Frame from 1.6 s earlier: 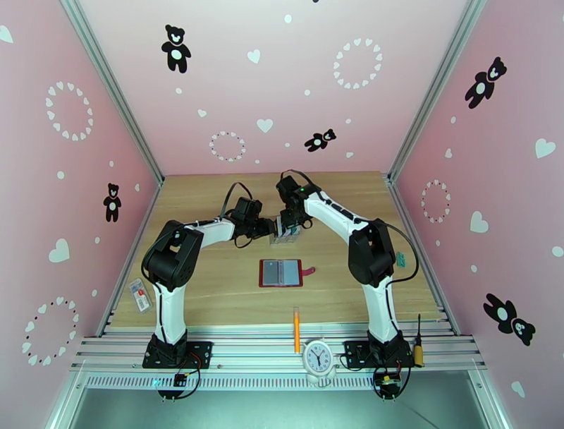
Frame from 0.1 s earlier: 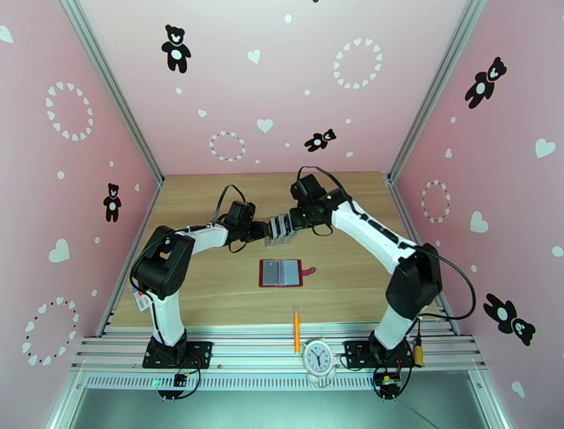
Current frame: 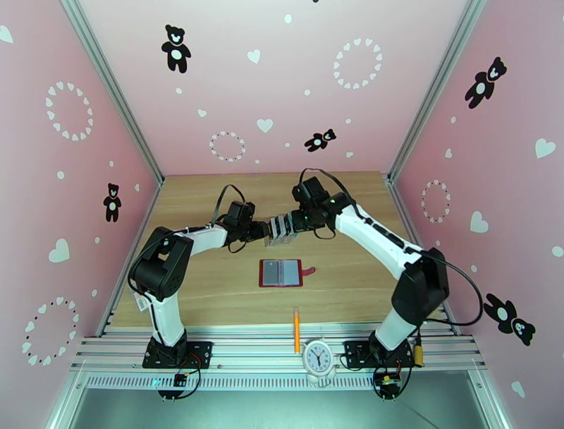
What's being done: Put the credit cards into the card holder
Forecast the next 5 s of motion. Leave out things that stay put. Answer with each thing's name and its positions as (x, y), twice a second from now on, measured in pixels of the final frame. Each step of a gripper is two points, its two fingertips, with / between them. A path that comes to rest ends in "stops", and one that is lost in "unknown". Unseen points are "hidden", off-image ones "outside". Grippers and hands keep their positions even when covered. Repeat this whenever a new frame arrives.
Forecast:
teal credit card: (293, 222) (291, 240) (288, 256) (287, 261) (285, 266) (285, 270) (284, 270) stops
left gripper: (269, 230)/(267, 232) (267, 235)/(265, 238) (263, 245)/(262, 248) (261, 265)/(260, 268) (263, 269)/(261, 271) stops
right gripper: (292, 222)/(294, 223) (293, 240)/(295, 242) (293, 256)/(295, 259) (293, 262)/(294, 265) (291, 267)/(293, 269) (291, 270)/(293, 273) stops

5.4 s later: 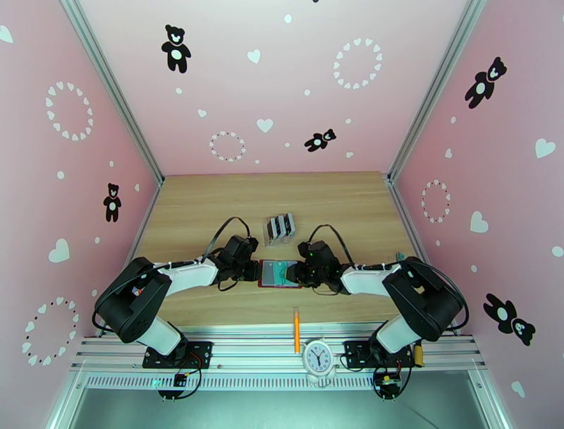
right gripper: (286, 273)/(288, 275) (281, 270)/(284, 273) (282, 271)/(285, 273) (282, 271)/(284, 274) (279, 272)/(281, 274) (275, 272)/(278, 275) (273, 272)/(276, 275) (272, 273)/(274, 276) stops

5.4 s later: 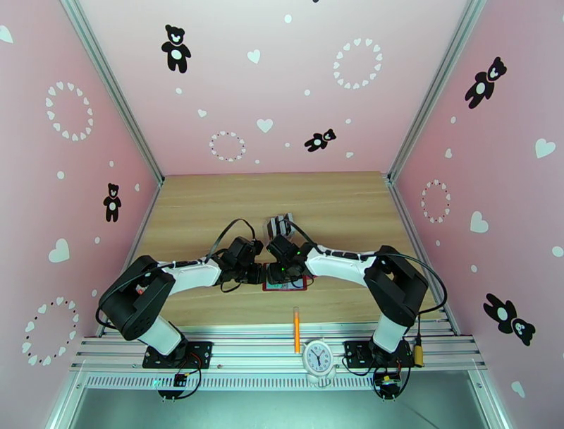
right gripper: (268, 275)/(271, 277) (269, 273)/(271, 275) (287, 266)/(290, 268) (302, 264)/(307, 266) (306, 271)/(311, 273) (304, 270)/(309, 273) (306, 270)/(309, 273) (308, 268)/(309, 271) (300, 266)/(302, 269) (287, 265)/(290, 268) (275, 264)/(278, 267)

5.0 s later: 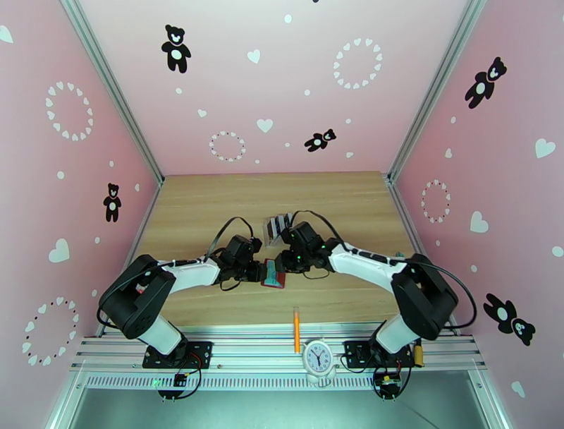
red card holder wallet: (274, 273) (274, 273) (273, 273) (273, 274) (273, 274) (273, 273) (273, 271) (274, 270) (275, 269) (279, 265) (284, 261)
left gripper: (265, 272)/(264, 275) (258, 269)/(256, 272) (250, 266)/(248, 269) (249, 265)/(245, 267) (262, 265)/(254, 267) (274, 264)/(262, 267) (274, 267)/(264, 269) (273, 268)/(266, 269) (270, 267)/(264, 268) (265, 266)/(260, 267) (260, 265)/(255, 267)
right gripper: (275, 264)/(278, 267) (266, 261)/(269, 264) (257, 257)/(261, 261) (256, 258)/(261, 262) (269, 263)/(275, 267) (280, 265)/(287, 267) (280, 267)/(286, 268) (276, 268)/(284, 269) (276, 267)/(284, 268) (280, 264)/(287, 265) (285, 261)/(290, 263)

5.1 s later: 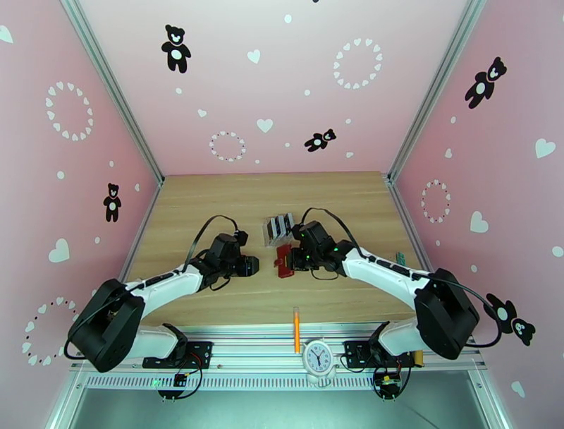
red card holder wallet: (285, 260) (293, 255) (298, 256) (293, 263) (282, 269) stops
left gripper: (259, 265)/(254, 267) (259, 263)/(254, 266) (258, 263)/(253, 266) (254, 262)/(249, 265) (248, 260)/(243, 264) (248, 261)/(242, 264) (248, 262)/(242, 265) (252, 264)/(248, 266) (264, 266)/(259, 269) (273, 266)/(267, 268) (278, 266)/(271, 268)
right gripper: (285, 260)/(291, 262) (292, 257)/(297, 258) (295, 259)/(300, 259) (291, 266)/(295, 263) (281, 272)/(285, 269) (279, 275)/(283, 272) (273, 278)/(280, 272) (280, 266)/(287, 264) (291, 257)/(295, 260) (294, 256)/(298, 259) (295, 257)/(300, 260)

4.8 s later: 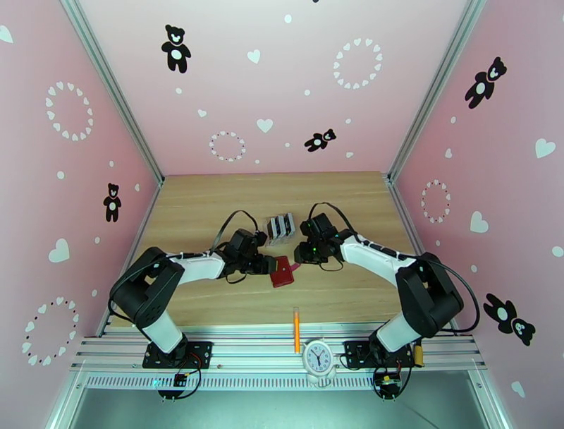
right gripper: (294, 255)/(299, 259) (297, 259)/(301, 262) (299, 262)/(302, 264) (294, 261)/(297, 264) (286, 264)/(289, 266) (284, 265)/(287, 267) stops

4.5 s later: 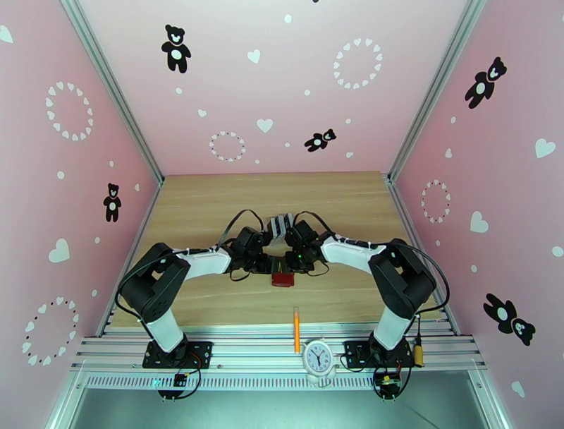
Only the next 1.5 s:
left gripper: (279, 266)/(271, 268) (273, 264)/(267, 267) (267, 263)/(262, 266) (264, 262)/(259, 265)

